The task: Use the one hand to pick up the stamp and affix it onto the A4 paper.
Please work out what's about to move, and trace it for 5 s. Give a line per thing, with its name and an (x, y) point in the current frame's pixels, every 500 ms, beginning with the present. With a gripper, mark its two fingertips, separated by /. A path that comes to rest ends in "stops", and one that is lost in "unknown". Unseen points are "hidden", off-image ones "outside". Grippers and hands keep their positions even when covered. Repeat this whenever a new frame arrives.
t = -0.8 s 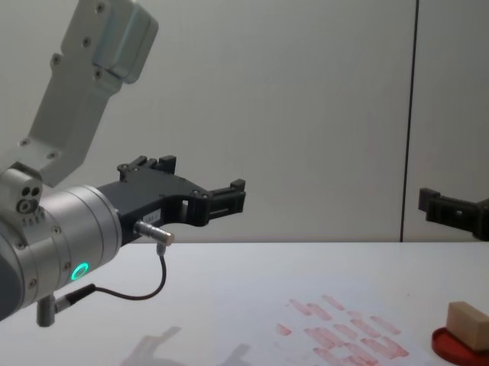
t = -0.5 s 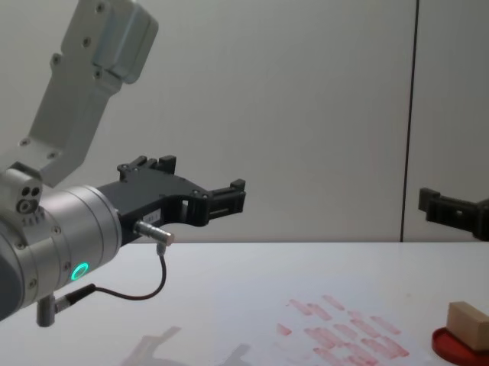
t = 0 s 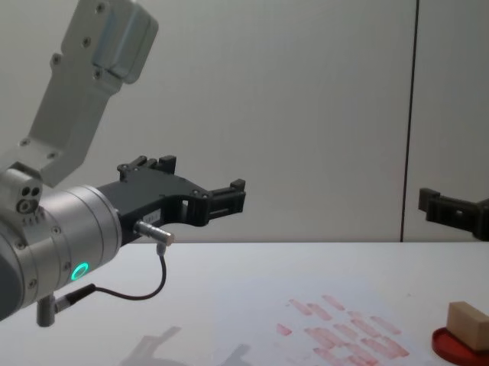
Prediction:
wooden block stamp: (471, 326) (471, 326) (471, 326) (471, 326) (471, 326) (471, 326) (473, 328) (475, 329) (476, 328) (460, 267) (424, 257)
right gripper: (423, 199)/(487, 191) (426, 201)/(487, 192) (431, 231)/(487, 224) (427, 267)/(487, 260) (434, 286)/(487, 280) (441, 302)/(487, 297) (449, 307)/(484, 303) (458, 313)/(480, 309) (458, 310)/(480, 307) (445, 249)/(466, 244) (408, 238)/(430, 234)

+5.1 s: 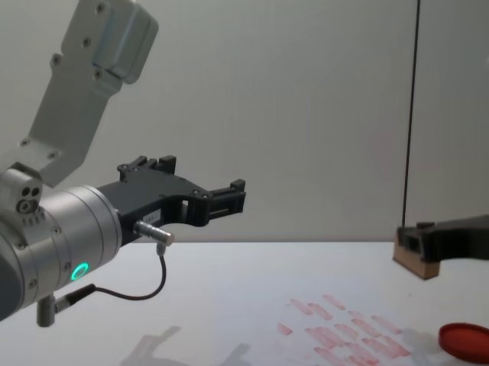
wooden block stamp: (416, 255) (411, 302) (413, 337) (414, 354) (412, 363) (397, 364) (388, 363) (394, 341) (412, 275) (453, 247) (482, 275)
round red ink pad: (471, 343) (471, 343) (471, 343) (471, 346) (469, 351) (464, 350) (465, 349) (473, 345) (475, 345) (473, 344) (471, 344)
white paper with red marks: (313, 331) (313, 331) (313, 331) (312, 333) (311, 338) (296, 338) (288, 336) (291, 331) (291, 329) (289, 329) (286, 329)
right gripper: (401, 236)/(423, 232) (394, 281)/(415, 276) (394, 315)/(416, 309) (395, 333)/(417, 326) (393, 345)/(415, 338) (376, 346)/(396, 338) (368, 344)/(388, 336) (374, 324)/(395, 316) (394, 256)/(415, 250) (437, 229)/(458, 224) (469, 259)/(486, 254)

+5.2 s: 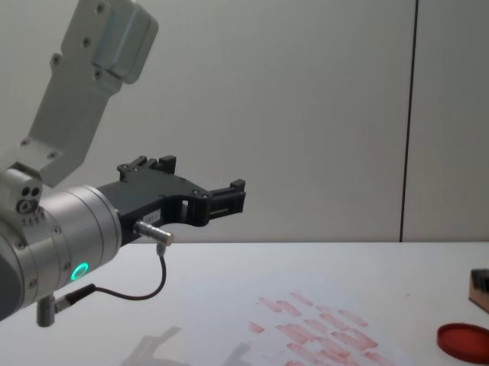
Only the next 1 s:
wooden block stamp: (487, 294) (486, 310) (486, 323)
right gripper: (475, 279)/(487, 274) (460, 289)/(487, 284) (448, 297)/(487, 291)

